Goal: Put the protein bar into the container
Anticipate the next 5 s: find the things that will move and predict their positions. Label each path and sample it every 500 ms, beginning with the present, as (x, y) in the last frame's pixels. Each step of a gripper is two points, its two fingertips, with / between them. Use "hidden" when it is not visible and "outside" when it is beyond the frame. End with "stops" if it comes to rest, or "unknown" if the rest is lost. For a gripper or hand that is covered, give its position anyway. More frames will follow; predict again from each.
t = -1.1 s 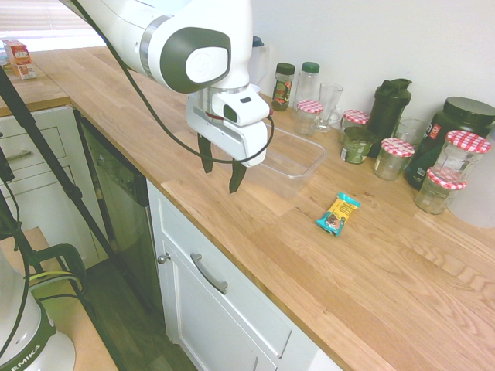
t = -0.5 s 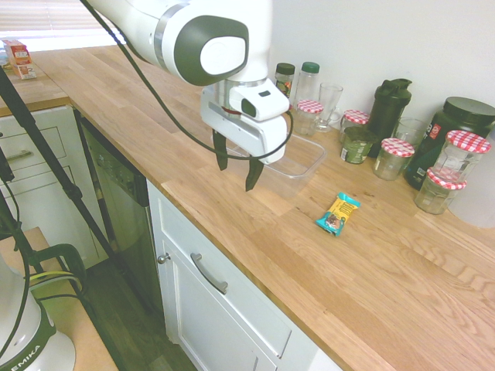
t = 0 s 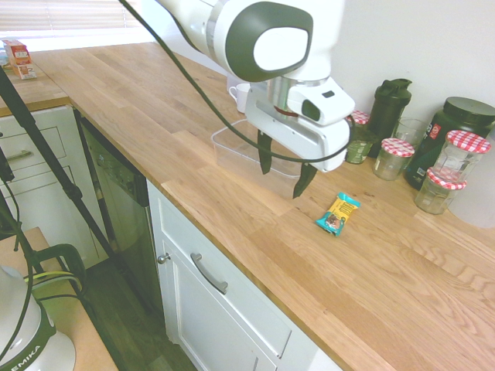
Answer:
yellow and teal protein bar: (338, 214) (338, 214) (338, 214) (338, 214) (338, 214) (337, 214) (336, 214) (337, 215) (347, 193) (329, 149) (302, 130)
gripper: (299, 195)/(270, 172) (335, 200)/(304, 178) (355, 215)/(324, 194) (353, 220)/(322, 201) (355, 224)/(324, 206) (355, 224)/(325, 206) (352, 221)/(326, 207) (347, 219)/(332, 210) (357, 200)/(344, 193) (341, 149)/(328, 144) (307, 130)/(295, 126)

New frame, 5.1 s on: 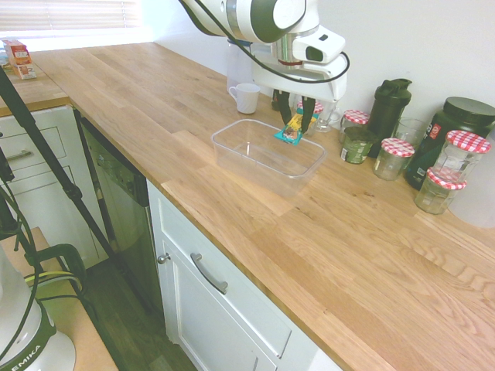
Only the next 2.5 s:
yellow and teal protein bar: (295, 127) (293, 137) (292, 148) (292, 155) (291, 163) (290, 173)
gripper: (303, 129)/(291, 125) (300, 138)/(289, 134) (301, 148)/(289, 145) (300, 157)/(289, 154) (299, 161)/(288, 158) (300, 161)/(288, 157)

